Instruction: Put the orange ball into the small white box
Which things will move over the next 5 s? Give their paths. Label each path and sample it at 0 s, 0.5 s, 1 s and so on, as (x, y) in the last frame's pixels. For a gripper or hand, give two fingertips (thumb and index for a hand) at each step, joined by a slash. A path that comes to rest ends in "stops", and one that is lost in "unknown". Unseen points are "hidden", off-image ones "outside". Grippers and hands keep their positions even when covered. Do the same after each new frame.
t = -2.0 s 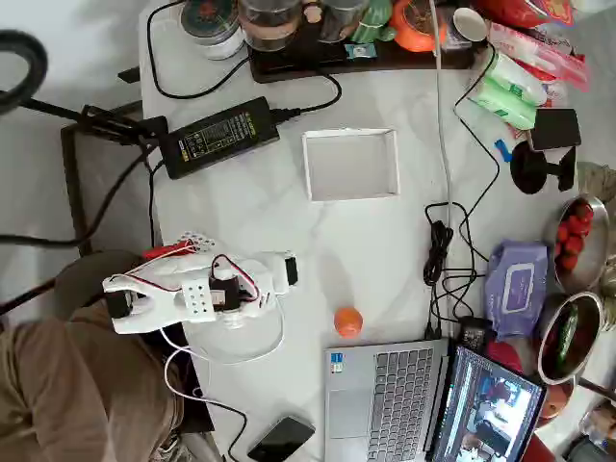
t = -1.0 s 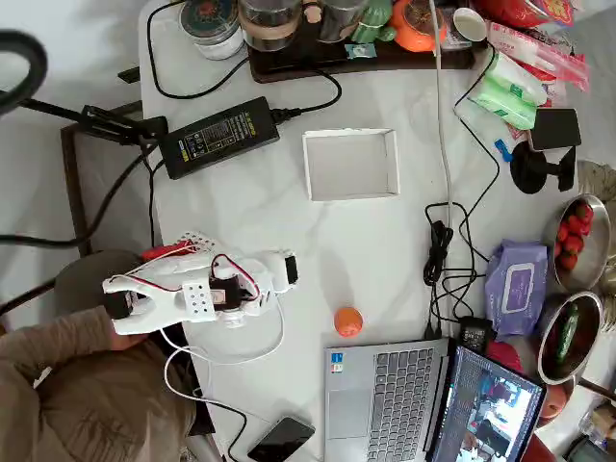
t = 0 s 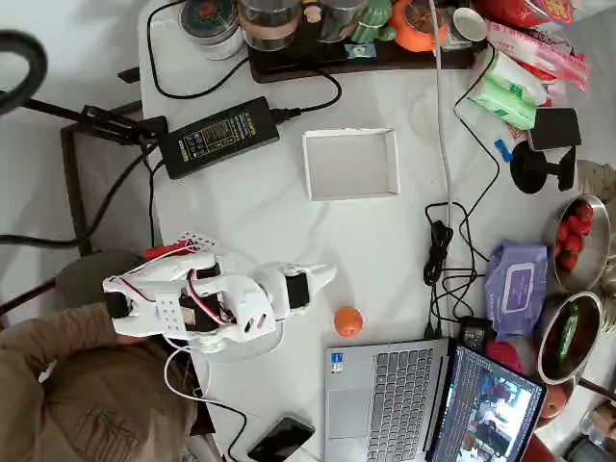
gripper: (331, 271)/(331, 271) (345, 289)/(345, 289) (335, 349)/(335, 349) (323, 332)/(331, 336) (318, 329)/(328, 333) (331, 330)/(341, 334) (330, 332)/(370, 339) (320, 340)/(357, 346) (325, 332)/(360, 337) (324, 330)/(359, 334) (325, 327)/(359, 330)

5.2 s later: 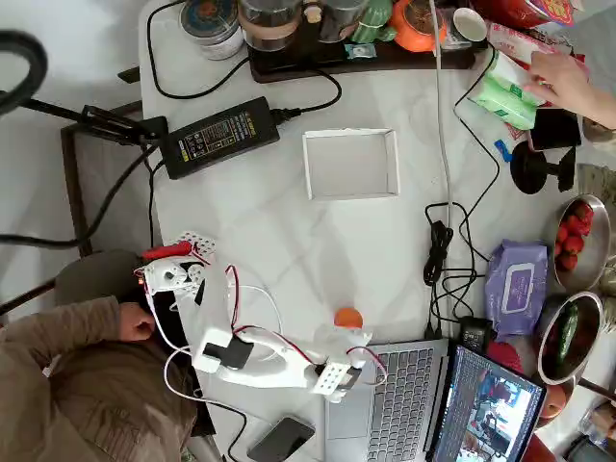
orange ball: (347, 321) (349, 327) (351, 332) (365, 329) (374, 283) hidden hidden hidden hidden hidden hidden
human hand on the right: (524, 87)/(530, 71) (530, 78)/(535, 64) (537, 70)/(540, 58) (541, 70)/(543, 56) outside outside outside outside outside outside outside
gripper: (325, 326)/(359, 329) (322, 320)/(345, 322) (327, 324)/(340, 326) (352, 338)/(369, 339) (365, 283)/(382, 278) (358, 230)/(373, 219) (334, 180)/(345, 164) (346, 177)/(357, 163) (343, 176)/(354, 163) (342, 177)/(353, 164) (341, 175)/(363, 146)

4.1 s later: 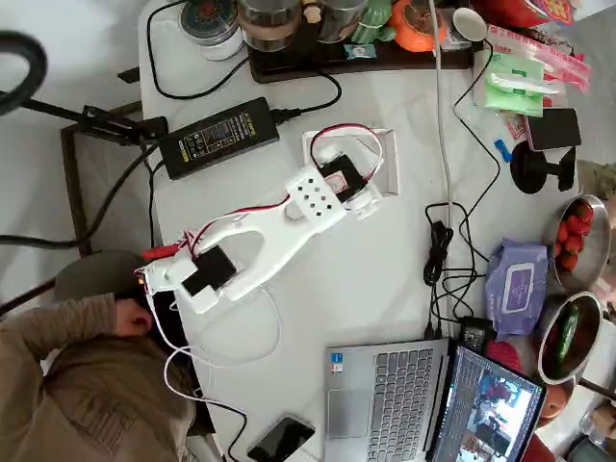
gripper: (343, 177)/(353, 164) (342, 177)/(353, 163) (341, 175)/(363, 146) (351, 187)/(381, 165) (377, 221)/(418, 211) (355, 262)/(398, 263) (319, 280)/(357, 286) (317, 271)/(351, 274) (311, 269)/(311, 269) (310, 263)/(310, 263) (307, 262)/(307, 262)

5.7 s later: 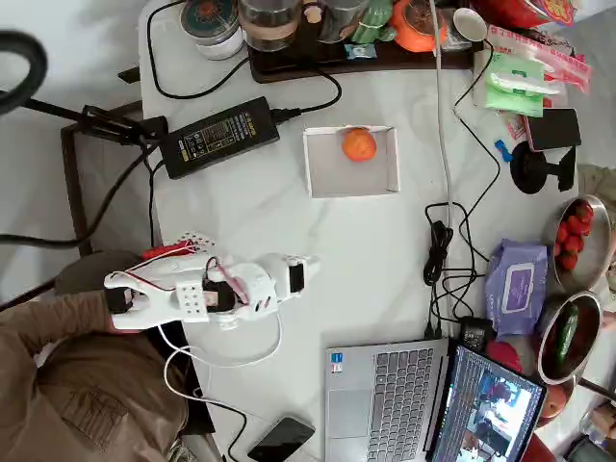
human hand on the left: (142, 315)/(140, 326) outside outside (186, 424)/(199, 431) (193, 420)/(207, 428) stops
human hand on the right: outside outside outside (583, 220)/(575, 208) (580, 222)/(576, 208) outside outside outside outside outside (543, 430)/(546, 444)

